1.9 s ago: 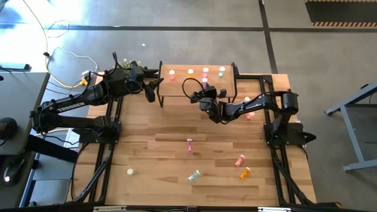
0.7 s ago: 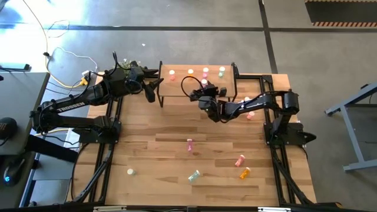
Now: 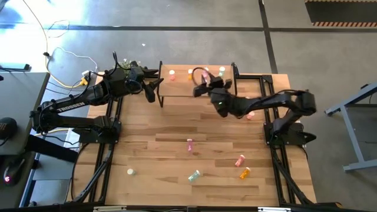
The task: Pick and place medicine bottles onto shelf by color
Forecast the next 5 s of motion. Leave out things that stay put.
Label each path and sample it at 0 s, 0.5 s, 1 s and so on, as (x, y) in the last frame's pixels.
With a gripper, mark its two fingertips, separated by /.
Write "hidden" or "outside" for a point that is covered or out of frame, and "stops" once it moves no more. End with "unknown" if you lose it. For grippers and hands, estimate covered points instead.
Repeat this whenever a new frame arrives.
robot's left gripper: (159, 71)/(164, 78) (159, 75)/(164, 82) (159, 75)/(163, 82) (159, 75)/(163, 82) (158, 74)/(163, 81) (160, 81)/(163, 89) (161, 95)/(163, 102) (162, 113)/(163, 119) (148, 138)/(149, 145) (132, 150)/(134, 158) (127, 165)/(128, 174)
robot's right gripper: (202, 75)/(209, 73) (201, 87)/(203, 83) (198, 97)/(201, 93) (200, 91)/(203, 87) (202, 88)/(205, 84) (207, 89)/(211, 87) (215, 97)/(218, 95) (213, 115)/(216, 112) (221, 126)/(224, 122) (227, 129)/(230, 124) (227, 127)/(229, 122)

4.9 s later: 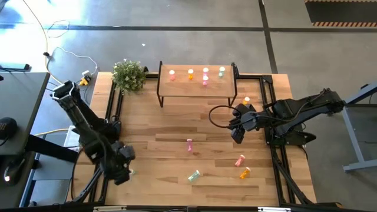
green medicine bottle: (131, 172) (131, 172) (131, 172) (131, 172) (133, 172) (136, 172) (140, 172) (150, 168) (166, 156) (176, 145) (180, 136)
robot's left gripper: (129, 164)/(130, 173) (123, 171)/(126, 179) (127, 172)/(131, 179) (130, 170)/(135, 176) (132, 171)/(135, 174) (133, 171)/(136, 174) (137, 175)/(138, 178) (154, 169)/(155, 173) (173, 156)/(173, 160) (180, 146)/(180, 150) (186, 137)/(186, 141)
robot's right gripper: (227, 127)/(229, 122) (227, 126)/(229, 122) (227, 126)/(229, 122) (226, 125)/(229, 120) (226, 125)/(229, 120) (226, 125)/(229, 120) (223, 126)/(225, 121) (215, 129)/(216, 124) (198, 135)/(199, 127) (185, 144)/(185, 135) (180, 138)/(180, 129)

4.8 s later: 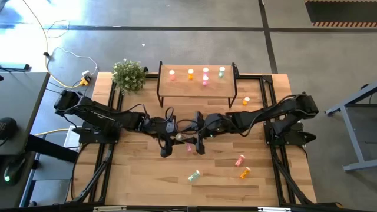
green medicine bottle: (180, 137) (180, 135) (181, 133) (181, 131) (184, 127) (196, 107) (216, 84) (224, 84) (221, 87) stops
robot's left gripper: (185, 139)/(184, 143) (188, 135)/(188, 139) (189, 133)/(189, 136) (189, 132)/(189, 136) (188, 130)/(188, 139) (185, 118)/(185, 127) (184, 111)/(185, 121) (182, 105)/(184, 114) (182, 102)/(184, 112) stops
robot's right gripper: (181, 140)/(182, 131) (180, 137)/(180, 129) (181, 134)/(181, 130) (181, 133)/(181, 129) (183, 130)/(183, 126) (191, 110)/(192, 106) (219, 78)/(223, 76) (221, 82)/(225, 81) (219, 86)/(222, 84) stops

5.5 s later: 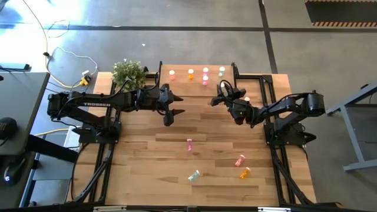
robot's left gripper: (183, 100)/(185, 110) (183, 101)/(185, 110) (180, 95)/(183, 104) (172, 80)/(176, 88) (169, 74)/(174, 81) (167, 71)/(173, 78) stops
robot's right gripper: (217, 85)/(223, 83) (218, 82)/(224, 81) (223, 72)/(229, 69) (220, 86)/(224, 81) (218, 100)/(221, 95) (216, 99)/(219, 94) (218, 95)/(221, 90) (218, 94)/(221, 89) (215, 94)/(218, 90) (216, 92)/(219, 87) (216, 90)/(220, 86)

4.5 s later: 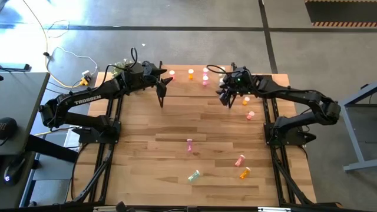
robot's left gripper: (167, 71)/(173, 78) (167, 70)/(172, 77) (170, 75)/(174, 83) (171, 92)/(173, 100) (174, 103)/(175, 112) (175, 107)/(175, 116) stops
robot's right gripper: (216, 92)/(219, 87) (216, 90)/(220, 86) (222, 93)/(226, 91) (235, 111)/(239, 109) (239, 120)/(245, 119) (236, 145)/(242, 145) (231, 165)/(238, 167) (233, 166)/(240, 167) (236, 162)/(243, 164) stops

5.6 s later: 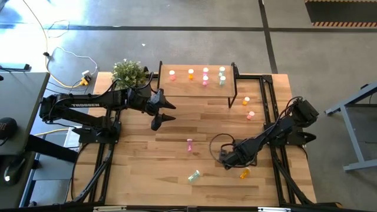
salmon red medicine bottle: hidden hidden (187, 129) (186, 129) (186, 129) (186, 128) (186, 128) (186, 127) (178, 115) (167, 89) (170, 77)
robot's left gripper: (176, 108)/(176, 118) (173, 110)/(173, 117) (173, 114)/(174, 121) (179, 121)/(179, 129) (185, 124)/(185, 131) (187, 124)/(187, 130) (187, 126)/(187, 129) (186, 125)/(186, 129) (178, 113)/(178, 117) (167, 86)/(168, 90) (170, 78)/(171, 82)
robot's right gripper: (232, 161)/(235, 162) (207, 147)/(210, 146) (189, 135)/(189, 132) (187, 135)/(187, 132) (187, 135)/(187, 132) (187, 134)/(188, 131) (187, 134)/(188, 131) (187, 135)/(188, 129) (185, 122)/(189, 115) (188, 96)/(193, 90) (203, 73)/(210, 67)

